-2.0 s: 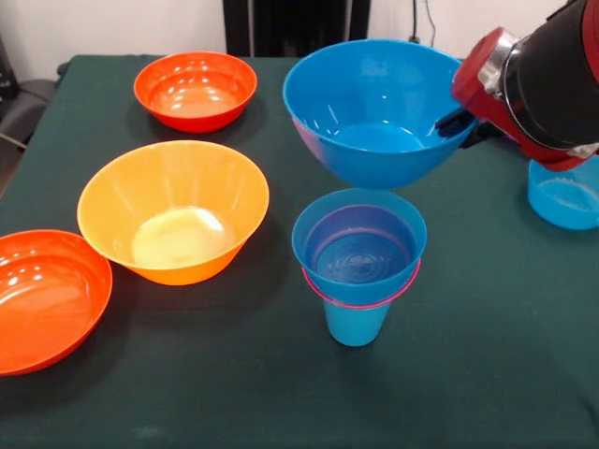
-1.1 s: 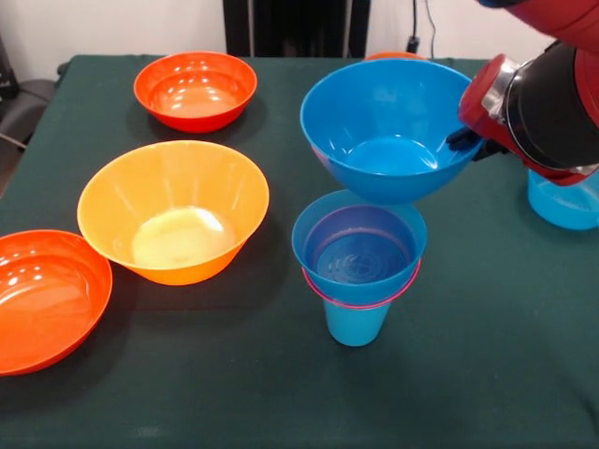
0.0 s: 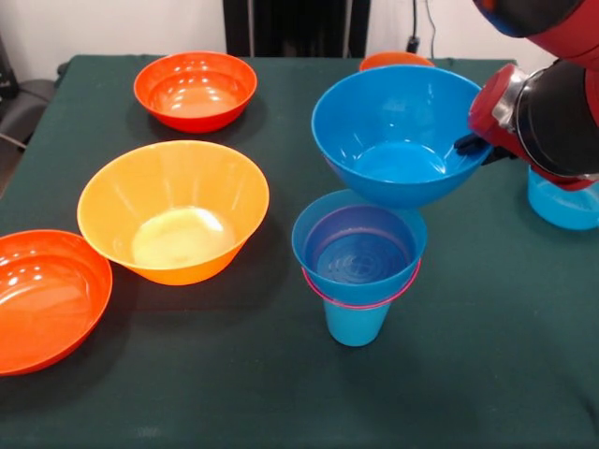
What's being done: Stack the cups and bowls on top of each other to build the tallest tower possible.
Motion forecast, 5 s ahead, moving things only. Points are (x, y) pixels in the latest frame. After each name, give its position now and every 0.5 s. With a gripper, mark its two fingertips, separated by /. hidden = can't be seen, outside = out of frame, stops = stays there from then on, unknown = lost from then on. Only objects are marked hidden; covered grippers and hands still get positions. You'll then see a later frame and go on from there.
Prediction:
large blue bowl: (402, 136) (395, 141) (385, 154) (378, 164) (374, 168) (371, 170) (374, 172) (382, 178) (383, 195) (378, 197) (375, 201)
robot gripper: (457, 148)/(481, 162) (449, 153)/(473, 168) (441, 167)/(465, 181) (435, 178)/(459, 192) (432, 183)/(455, 197) (429, 188)/(451, 202) (431, 193)/(452, 208) (439, 199)/(459, 213) (441, 205)/(467, 220) (437, 205)/(466, 220) (430, 199)/(468, 216)

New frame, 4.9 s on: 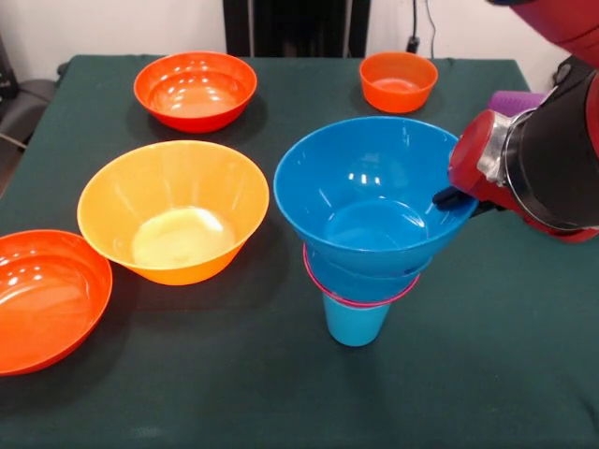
large blue bowl: (376, 195) (371, 212) (362, 223) (361, 224) (366, 223) stops
robot gripper: (435, 201)/(467, 215) (417, 194)/(469, 218) (399, 187)/(462, 215) (394, 193)/(457, 221) (415, 210)/(476, 236) (423, 216)/(483, 240) (412, 213)/(472, 238) (414, 204)/(475, 229) (443, 168)/(507, 195) (483, 73)/(553, 107) (517, 18)/(588, 53)

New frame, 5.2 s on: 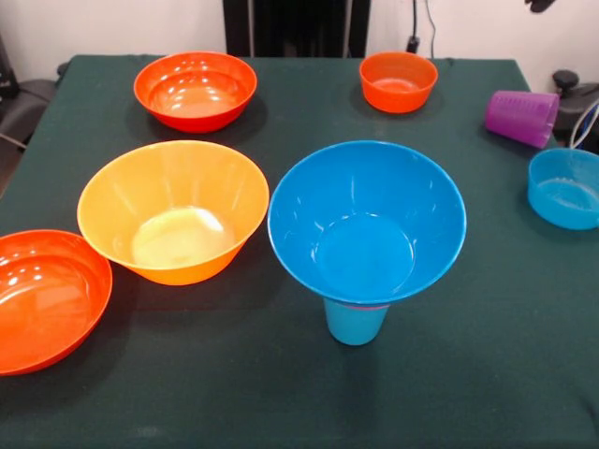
robot gripper: (530, 7)/(597, 41) (503, 72)/(574, 103) (479, 108)/(549, 135) (506, 82)/(574, 107) (521, 69)/(580, 93) (464, 104)/(531, 125) (388, 149)/(460, 173) (359, 199)/(431, 226) (351, 257)/(423, 287) (302, 283)/(377, 313) (202, 336)/(284, 358)

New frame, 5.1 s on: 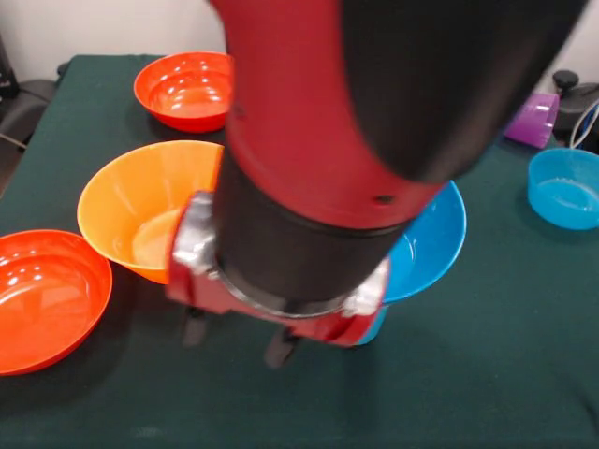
robot gripper: (191, 342)/(274, 363) (97, 372)/(190, 400) (28, 360)/(95, 390) (0, 319)/(22, 346) (0, 311)/(29, 335) (35, 335)/(100, 355) (105, 330)/(175, 345) (135, 322)/(200, 332) (109, 316)/(172, 324) (71, 306)/(133, 315) (39, 318)/(100, 327)

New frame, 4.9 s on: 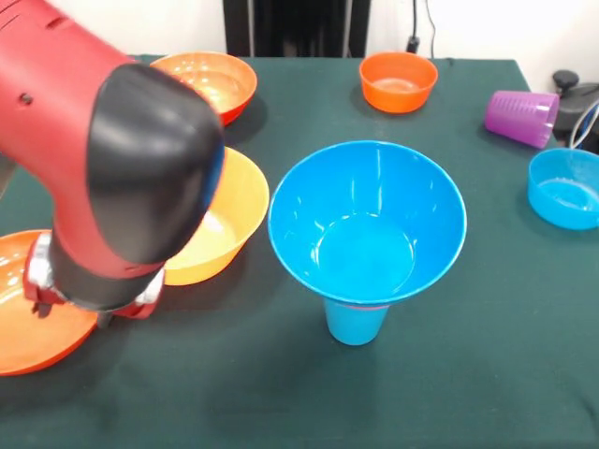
wide red-orange bowl: (28, 302) (23, 300) (18, 298) (17, 298) (14, 301) (8, 311) (7, 319) (4, 338) (1, 329) (0, 300) (0, 265)
robot gripper: (41, 314)/(102, 325) (23, 341)/(83, 347) (19, 348)/(77, 356) (23, 349)/(80, 356) (30, 349)/(79, 356) (50, 349)/(70, 353) (51, 350)/(72, 353) (52, 348)/(74, 350) (39, 334)/(63, 336) (30, 306)/(57, 308) (24, 272)/(54, 276)

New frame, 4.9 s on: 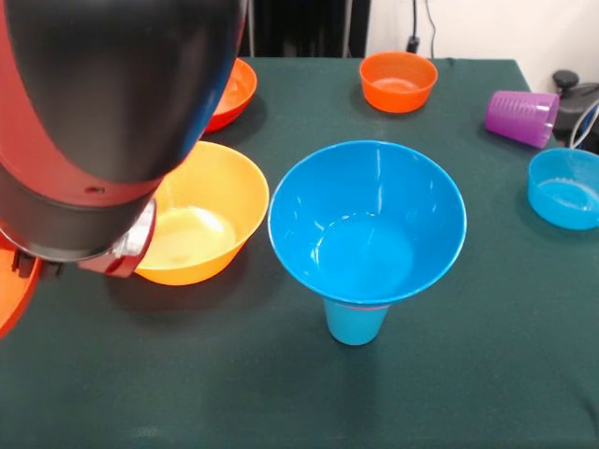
wide red-orange bowl: (0, 267) (0, 246) (0, 184) (27, 136) (81, 116) (249, 95) (380, 72) (457, 64) (468, 84) (434, 128) (405, 143)
robot gripper: (22, 275)/(51, 278) (46, 249)/(80, 255) (41, 195)/(78, 206) (84, 145)/(124, 160) (188, 117)/(229, 129) (359, 95)/(402, 109) (474, 88)/(513, 103) (545, 89)/(581, 108) (551, 114)/(585, 134) (509, 161)/(541, 181) (478, 180)/(509, 199)

